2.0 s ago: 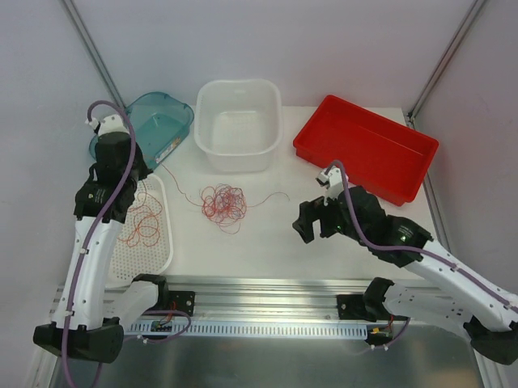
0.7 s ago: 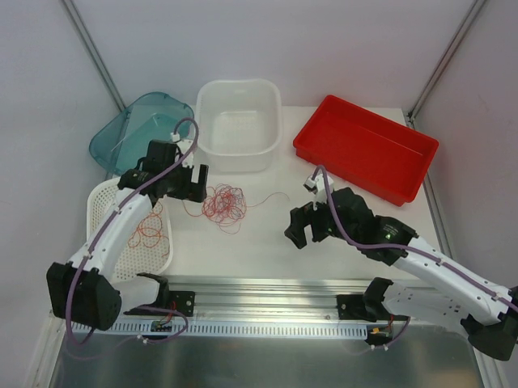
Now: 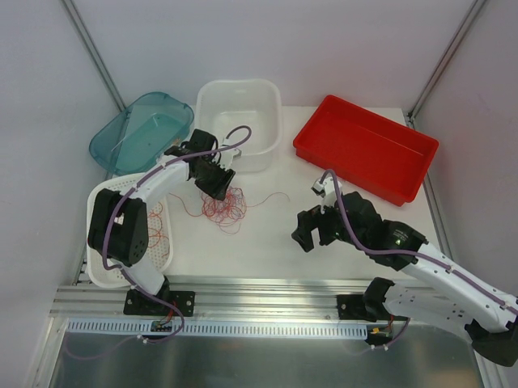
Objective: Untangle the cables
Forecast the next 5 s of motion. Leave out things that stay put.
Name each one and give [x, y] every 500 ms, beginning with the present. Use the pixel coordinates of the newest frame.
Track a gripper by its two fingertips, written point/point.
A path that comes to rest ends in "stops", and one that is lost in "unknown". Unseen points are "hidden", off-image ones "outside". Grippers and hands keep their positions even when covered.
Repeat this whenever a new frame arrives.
tangled cable bundle: [224, 205] [225, 207] [228, 207] [228, 207] [228, 207] [228, 207] [228, 207] [228, 207] [261, 218] [292, 240] [292, 240]
orange cable: [189, 206] [191, 207] [194, 206] [186, 199] [150, 205] [145, 218] [145, 218] [145, 218] [139, 218] stops
orange cable: [222, 205] [223, 206] [225, 206] [225, 206] [225, 206] [225, 206] [225, 206] [225, 206] [258, 218] [289, 238] [288, 238]
thin pink cable: [227, 206] [228, 207] [230, 208] [231, 208] [231, 208] [231, 208] [231, 208] [231, 208] [263, 219] [295, 242] [294, 242]
thin pink cable: [226, 205] [227, 207] [229, 207] [230, 207] [230, 207] [230, 207] [230, 207] [230, 207] [263, 219] [294, 241] [293, 241]
robot's left gripper: [215, 191]/[224, 198] [224, 199]/[225, 199] [230, 192]/[230, 192] [211, 173]/[211, 174] [122, 172]/[123, 172] [114, 223]/[133, 209] [138, 206]/[164, 191] [202, 197]/[226, 195] [265, 208]/[277, 211] [267, 211]/[289, 217] [242, 226]/[266, 229]
robot's right gripper: [293, 234]/[317, 220] [293, 235]/[317, 220] [293, 234]/[317, 220] [294, 234]/[317, 220] [292, 235]/[315, 221] [291, 236]/[315, 222] [279, 236]/[302, 223] [271, 230]/[294, 218] [288, 225]/[314, 215] [304, 218]/[332, 214] [294, 231]/[320, 235]

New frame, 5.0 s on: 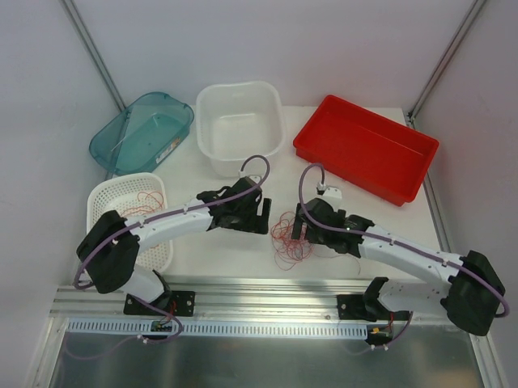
tangled cable bundle: [292, 240] [284, 246] [275, 250] [273, 251] [273, 249] [274, 248] [274, 247] [275, 247] [293, 241] [322, 221] [333, 232]
orange cable: [289, 238] [281, 243] [271, 249] [269, 250] [269, 249] [270, 248] [270, 247] [270, 247] [268, 231] [252, 191] [215, 192]
thin pink cable: [295, 242] [287, 247] [278, 252] [276, 252] [277, 251] [277, 249] [277, 248] [277, 249] [295, 242] [324, 222] [334, 234]
thin pink cable: [294, 241] [285, 246] [276, 251] [275, 251] [275, 250] [275, 249] [276, 248] [277, 248] [294, 241] [323, 222] [333, 233]
robot's left gripper: [244, 226]/[267, 230] [233, 225]/[257, 227] [236, 226]/[257, 226] [241, 234]/[259, 234] [241, 239]/[257, 239] [246, 239]/[259, 240] [248, 245]/[259, 247] [254, 242]/[254, 242] [232, 218]/[232, 218] [188, 165]/[188, 165] [132, 152]/[133, 152]
robot's right gripper: [295, 230]/[322, 234] [301, 237]/[301, 237] [284, 239]/[284, 239] [280, 238]/[280, 238] [281, 235]/[281, 235] [282, 233]/[282, 233] [281, 232]/[281, 232] [282, 233]/[282, 233] [306, 228]/[306, 228] [337, 217]/[337, 217] [349, 228]/[350, 228]

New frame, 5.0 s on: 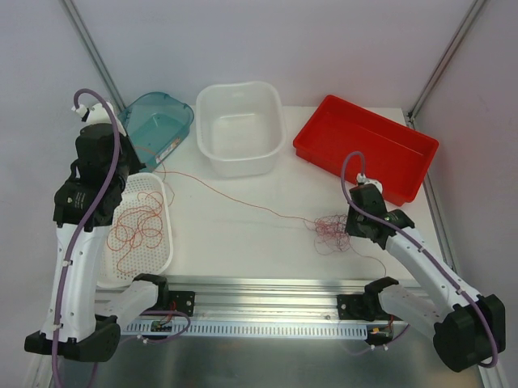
tangled cable bundle: [333, 232] [329, 238] [293, 231] [281, 230] [281, 230] [281, 230] [281, 230] [281, 230] [301, 226] stops
orange cable: [215, 192] [209, 203] [197, 212] [215, 221] [220, 238] stops
thin pink cable: [334, 234] [331, 238] [294, 232] [282, 230] [282, 230] [282, 230] [282, 230] [282, 230] [302, 227] stops
thin pink cable: [333, 233] [330, 238] [293, 231] [282, 230] [282, 230] [282, 230] [282, 230] [282, 230] [301, 226] stops
robot's left gripper: [132, 152]/[133, 152] [121, 154]/[122, 154] [127, 170]/[128, 169] [178, 188]/[182, 188] [210, 200]/[233, 204] [234, 222]/[251, 226] [236, 231]/[241, 232] [232, 233]/[233, 233] [217, 227]/[224, 227] [204, 234]/[228, 232] [210, 236]/[222, 235]
robot's right gripper: [349, 228]/[350, 228] [346, 232]/[353, 233] [343, 230]/[357, 233] [316, 229]/[335, 228] [296, 231]/[319, 226] [287, 235]/[309, 229] [282, 236]/[304, 231] [295, 237]/[311, 235] [314, 233]/[333, 234] [308, 226]/[335, 226] [309, 225]/[336, 223]

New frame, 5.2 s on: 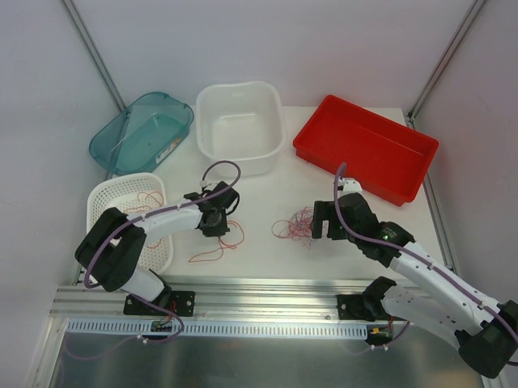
tangled cable bundle: [302, 226] [302, 226] [302, 226] [302, 226] [302, 226] [302, 226] [285, 224] [269, 224] [271, 225] [270, 224] [254, 214]
orange cable: [219, 241] [225, 202] [203, 161] [178, 181] [165, 207] [152, 234] stops
thin pink cable: [303, 226] [303, 226] [303, 226] [303, 226] [303, 226] [303, 226] [287, 226] [272, 226] [274, 227] [274, 226] [288, 214]
thin pink cable: [302, 226] [302, 226] [302, 226] [302, 226] [302, 226] [302, 226] [286, 225] [271, 225] [273, 226] [271, 225] [258, 214]
robot's left gripper: [219, 234]/[220, 234] [230, 211]/[231, 211] [195, 137]/[196, 137] [127, 179]/[128, 178] [111, 204]/[137, 185] [163, 198]/[190, 191] [187, 204]/[211, 204] [210, 213]/[232, 216] [242, 209]/[263, 212] [258, 216]/[259, 217] [234, 203]/[234, 203]
robot's right gripper: [311, 226]/[338, 224] [317, 225]/[345, 223] [323, 225]/[351, 223] [325, 226]/[353, 224] [323, 229]/[351, 226] [316, 227]/[343, 227] [272, 236]/[294, 232] [277, 225]/[296, 222] [284, 214]/[297, 214] [287, 220]/[288, 220] [311, 211]/[311, 211]

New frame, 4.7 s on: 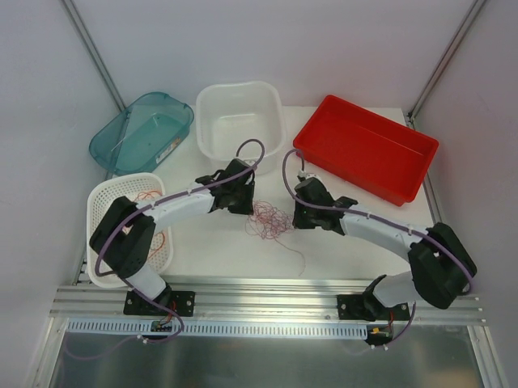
tangled cable bundle: [270, 221] [241, 208] [221, 207] [214, 214] [215, 213] [218, 215] [214, 215] [209, 217] stops
thin pink cable: [275, 224] [299, 205] [321, 197] [326, 218] [318, 242] [316, 245] [316, 244] [327, 199] [338, 177] [349, 154] [370, 134]
thin pink cable: [271, 222] [248, 208] [239, 205] [243, 212] [244, 214] [245, 216] [245, 216] [247, 215] [251, 206] [255, 199] [255, 199]
robot's left gripper: [252, 212]/[252, 212] [219, 199]/[220, 199] [198, 204]/[199, 204] [197, 207]/[198, 207] [207, 208]/[208, 208] [204, 211]/[204, 211] [199, 210]/[199, 210] [192, 214]/[193, 214] [192, 218]/[193, 217] [194, 204]/[214, 202] [189, 187]/[217, 192]
robot's right gripper: [294, 222]/[294, 222] [334, 203]/[334, 203] [373, 186]/[373, 186] [373, 195]/[377, 195] [333, 215]/[355, 216] [318, 232]/[338, 233] [327, 241]/[335, 242] [367, 183]/[367, 183] [425, 138]/[425, 138] [386, 126]/[386, 126] [408, 84]/[408, 84]

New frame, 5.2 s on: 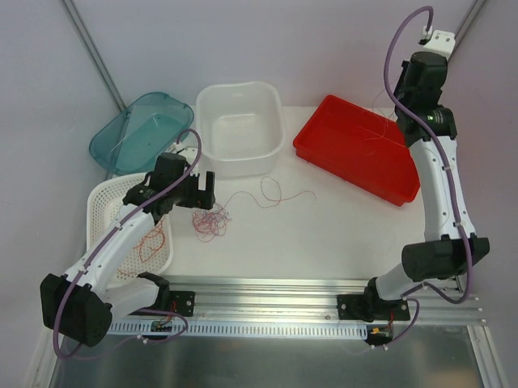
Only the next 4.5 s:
thin pink cable: [380, 127] [369, 147] hidden [369, 145] stops
thin pink cable: [255, 199] [255, 199] [255, 199] [255, 199] [254, 200] [251, 204] [259, 208] [265, 214] [269, 216] [272, 216]
robot's left gripper: [186, 195]/[214, 199] [188, 197]/[215, 201] [189, 199]/[216, 204] [191, 206]/[218, 210] [192, 209]/[219, 212] [193, 209]/[220, 213] [197, 214]/[223, 217] [198, 216]/[223, 219] [197, 221]/[222, 223] [196, 221]/[221, 224]
robot's right gripper: [414, 84]/[414, 84] [367, 123]/[394, 127] [291, 170]/[314, 161] [268, 196]/[288, 191] [269, 202]/[285, 201] [280, 203]/[280, 203] [293, 198]/[293, 198] [310, 207]/[310, 207] [349, 198]/[349, 198] [363, 178]/[366, 178]

